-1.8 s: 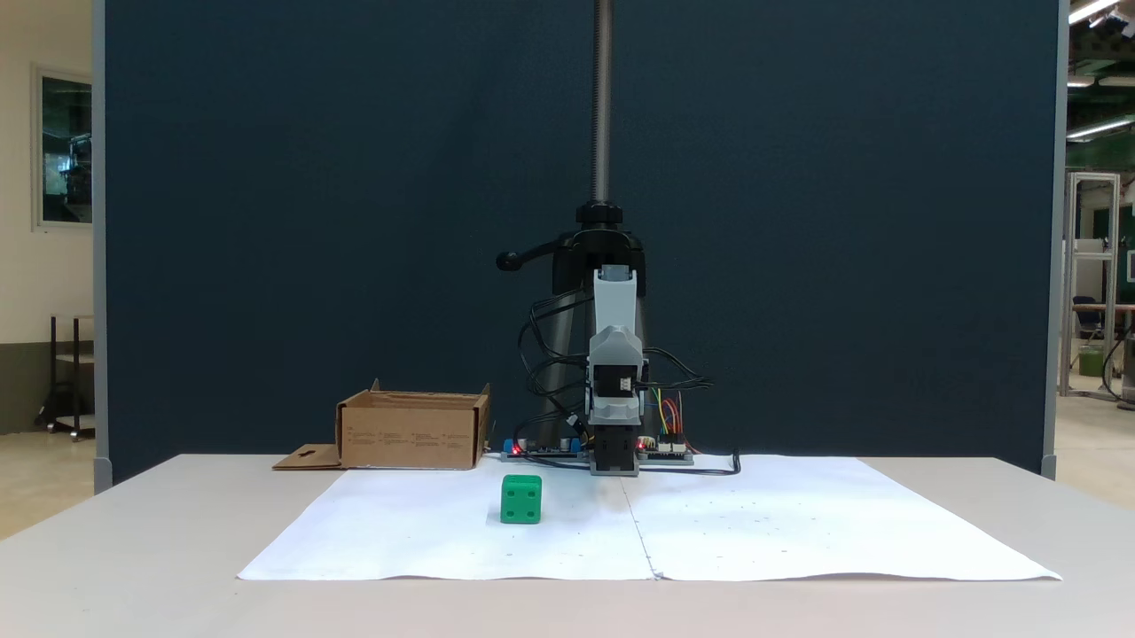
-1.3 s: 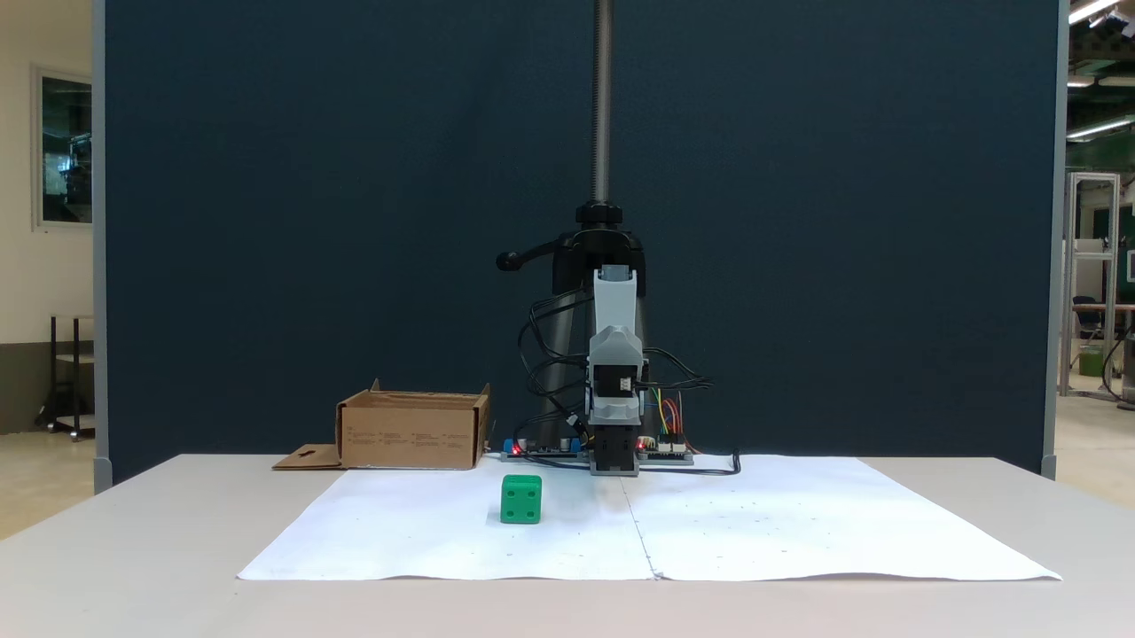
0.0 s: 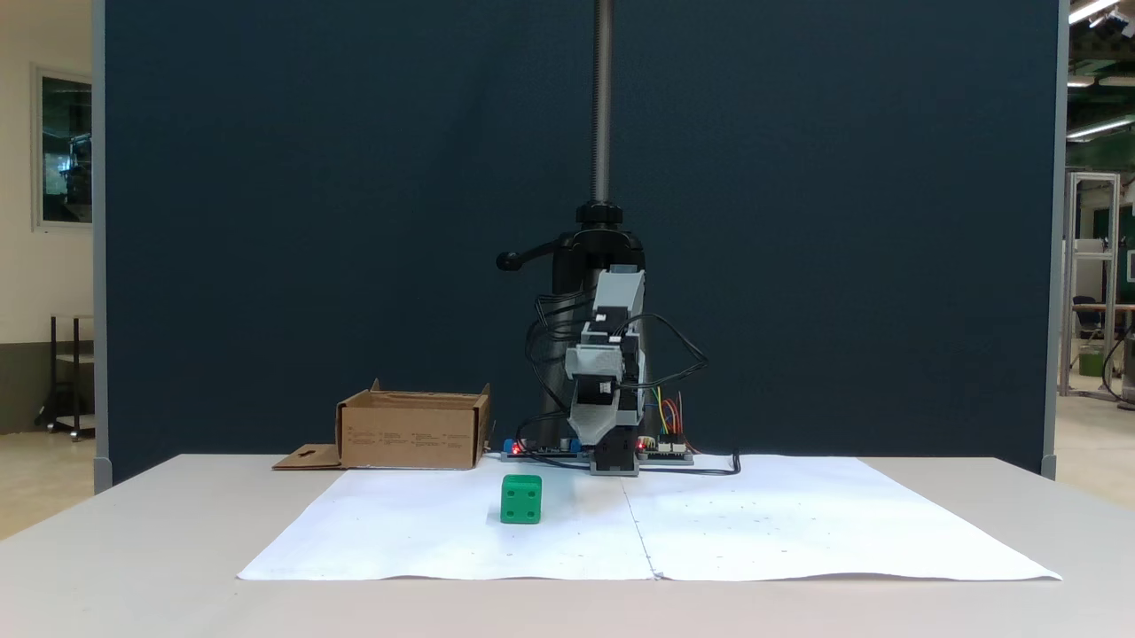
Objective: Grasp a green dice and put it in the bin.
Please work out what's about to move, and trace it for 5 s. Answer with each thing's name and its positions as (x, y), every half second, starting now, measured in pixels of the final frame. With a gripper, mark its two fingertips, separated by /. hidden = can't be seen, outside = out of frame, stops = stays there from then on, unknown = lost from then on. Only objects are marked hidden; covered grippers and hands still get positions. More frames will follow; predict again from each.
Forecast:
gripper: (589, 360)/(595, 413) (594, 288)/(601, 338) (607, 417)/(603, 418) (562, 428)/(562, 426) (541, 462)/(545, 452) (527, 481)/(533, 472) (516, 504)/(525, 490) (517, 513)/(526, 497) (513, 524)/(523, 508) (512, 532)/(521, 516) (514, 533)/(521, 520)

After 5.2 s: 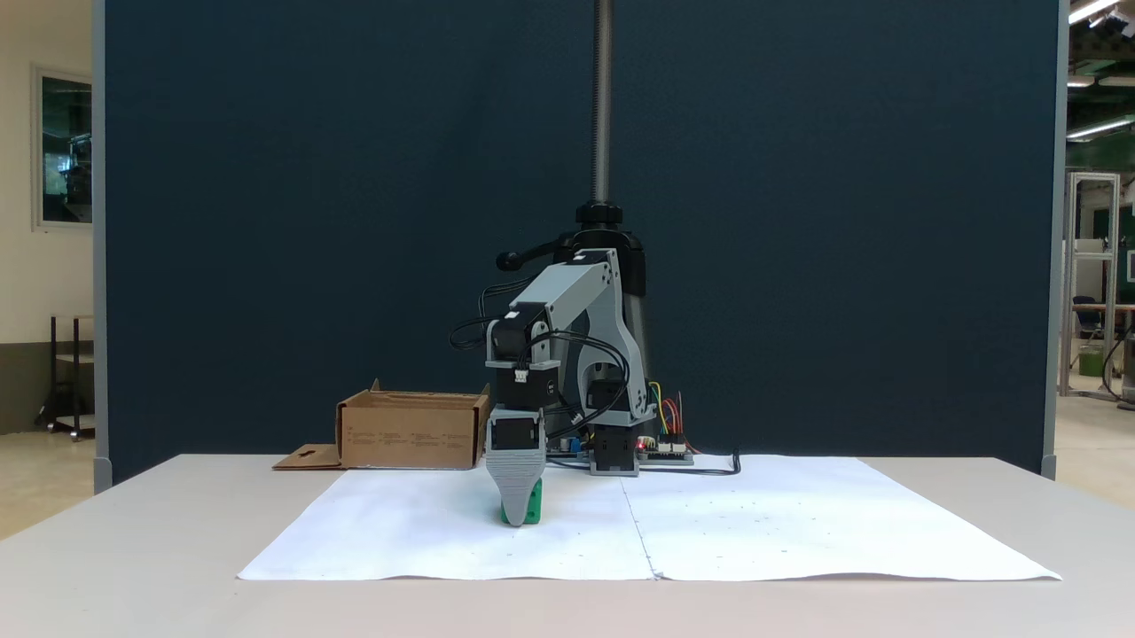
green dice: (521, 502) (502, 469) (465, 417) (414, 355) (388, 331) (399, 362) (408, 386) hidden hidden hidden hidden
gripper: (515, 532)/(521, 521) (502, 522)/(508, 516) (433, 412)/(452, 424) (366, 344)/(388, 362) (357, 321)/(373, 338) (388, 355)/(405, 367) (375, 372)/(409, 388) (349, 331)/(384, 358) (361, 215)/(390, 269) (508, 291)/(536, 342) (591, 402)/(607, 436)

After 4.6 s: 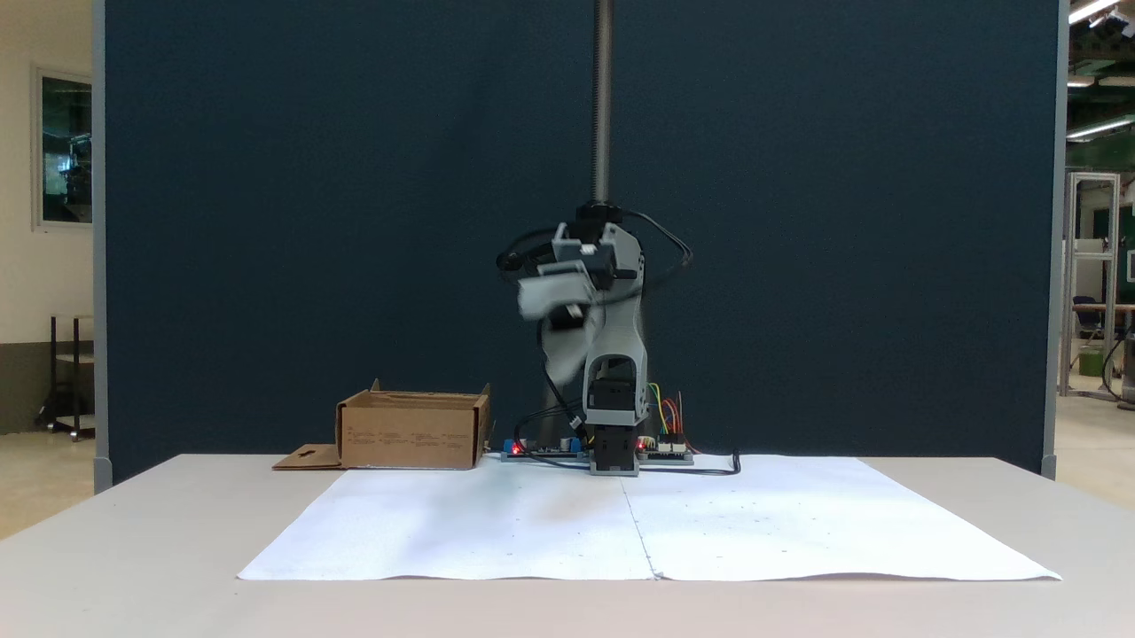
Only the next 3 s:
gripper: (531, 317)/(557, 363) (605, 412)/(618, 447) (629, 421)/(633, 464) (636, 380)/(634, 435) (635, 352)/(634, 410) stops

